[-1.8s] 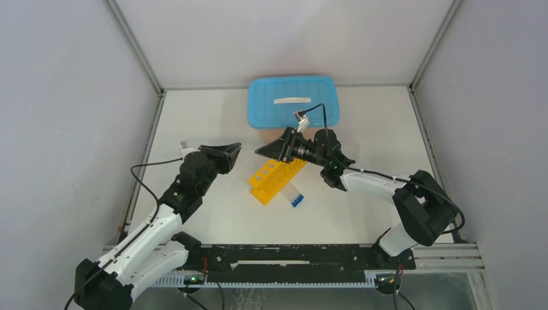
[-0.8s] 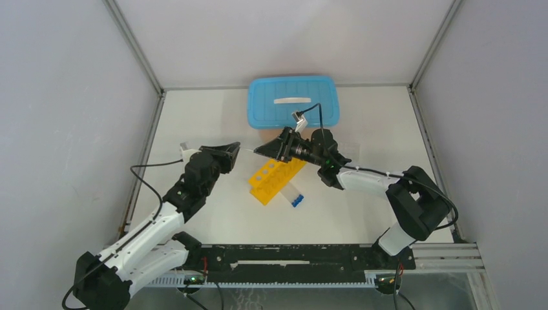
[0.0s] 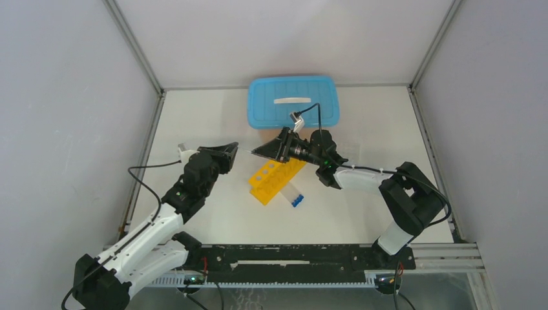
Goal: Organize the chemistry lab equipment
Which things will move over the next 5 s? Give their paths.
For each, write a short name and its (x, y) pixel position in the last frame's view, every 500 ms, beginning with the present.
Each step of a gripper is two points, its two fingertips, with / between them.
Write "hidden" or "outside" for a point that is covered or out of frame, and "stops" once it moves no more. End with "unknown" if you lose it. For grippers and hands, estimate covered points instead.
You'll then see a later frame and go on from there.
blue-capped test tube: (245, 149) (248, 150) (252, 150) (254, 151) (255, 150) (255, 149) (255, 151) (255, 152) (256, 151) (258, 151) (272, 141)
robot's left gripper: (237, 145)/(237, 144) (239, 146)/(239, 144) (244, 145)/(244, 144) (246, 146)/(246, 145) (246, 144)/(246, 143) (246, 145)/(246, 143) (246, 147)/(246, 146) (246, 147)/(246, 146) (246, 147)/(246, 146) (239, 153)/(240, 142) (226, 158)/(230, 148)
robot's right gripper: (252, 152)/(255, 153) (254, 154)/(257, 155) (261, 149)/(265, 150) (264, 150)/(268, 152) (261, 154)/(265, 155) (261, 153)/(264, 154) (261, 152)/(263, 152) (260, 152)/(262, 153) (260, 152)/(261, 152) (261, 151)/(262, 151) (276, 139)/(277, 139)

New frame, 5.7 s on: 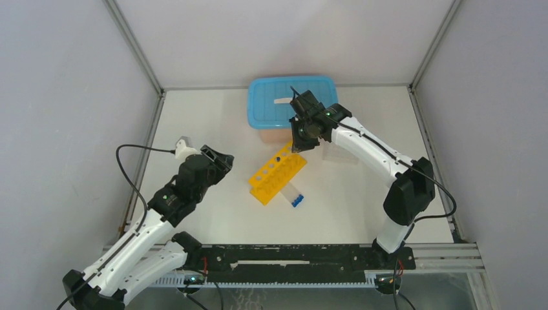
robot's right gripper: (294, 151)/(296, 151) (291, 145)/(293, 145) (288, 146)/(289, 145) (287, 146)/(288, 145) (286, 148)/(287, 147) (287, 152)/(289, 152) (288, 155)/(290, 154) stops

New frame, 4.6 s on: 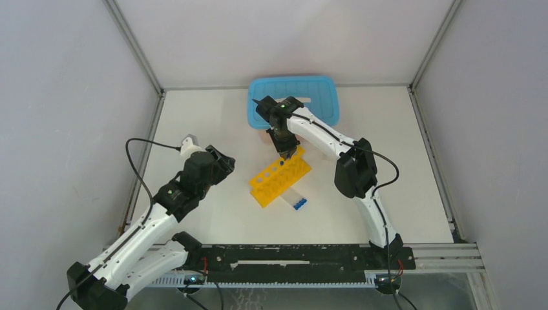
robot's left gripper: (223, 166)/(232, 159) (222, 165)/(231, 158) (221, 165)/(230, 158) (222, 165)/(231, 158) (219, 167)/(229, 159) (218, 167)/(232, 159) (218, 173)/(235, 162) (219, 177)/(236, 167) stops
robot's right gripper: (287, 158)/(288, 158) (286, 159)/(288, 158) (286, 159)/(289, 158) (285, 158)/(288, 157) (280, 148)/(284, 146) (300, 161)/(304, 159) (306, 193)/(311, 191) (296, 190)/(302, 187) (297, 192)/(303, 189) (299, 196)/(304, 193) (299, 196)/(303, 194)

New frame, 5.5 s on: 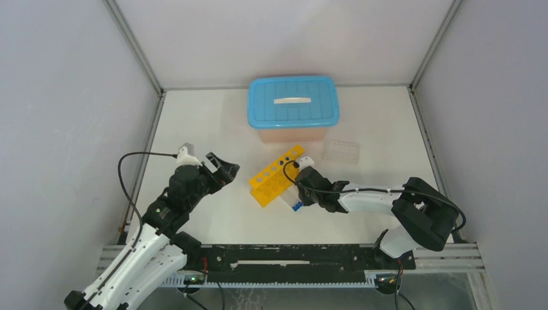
blue-capped test tube: (297, 194) (298, 190) (285, 180) (269, 182) (266, 184) (266, 185) (266, 187) (268, 189) stops
robot's left gripper: (221, 176)/(237, 166) (224, 177)/(239, 166) (241, 167)/(253, 157) (250, 169)/(260, 159) (258, 177)/(266, 169) (263, 180)/(268, 176) (264, 181)/(267, 179) (264, 183)/(266, 181) stops
robot's right gripper: (301, 196)/(302, 196) (307, 195)/(308, 195) (289, 182)/(290, 181) (272, 185)/(273, 184) (269, 187)/(270, 186) (269, 189)/(269, 188) (269, 189)/(269, 188) (272, 187)/(273, 186) (272, 190)/(272, 189) (272, 193)/(272, 192) (272, 194)/(272, 193)

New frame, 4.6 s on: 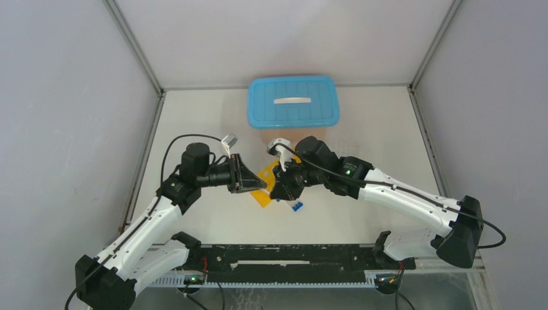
blue-capped test tube: (269, 194) (269, 193) (269, 192) (269, 191) (270, 189) (272, 186) (278, 168) (280, 155) (281, 151) stops
robot's left gripper: (265, 185)/(266, 184) (265, 185)/(267, 183) (265, 184)/(267, 183) (266, 183)/(266, 182) (266, 181)/(267, 181) (268, 180)/(268, 179) (272, 161)/(273, 160) (274, 144)/(274, 143) stops
robot's right gripper: (272, 194)/(272, 194) (271, 193)/(272, 193) (271, 193)/(272, 192) (271, 192)/(272, 191) (272, 190)/(274, 187) (275, 183)/(279, 178) (282, 177)/(287, 172) (288, 164)/(294, 159) (288, 155)/(293, 151) stops

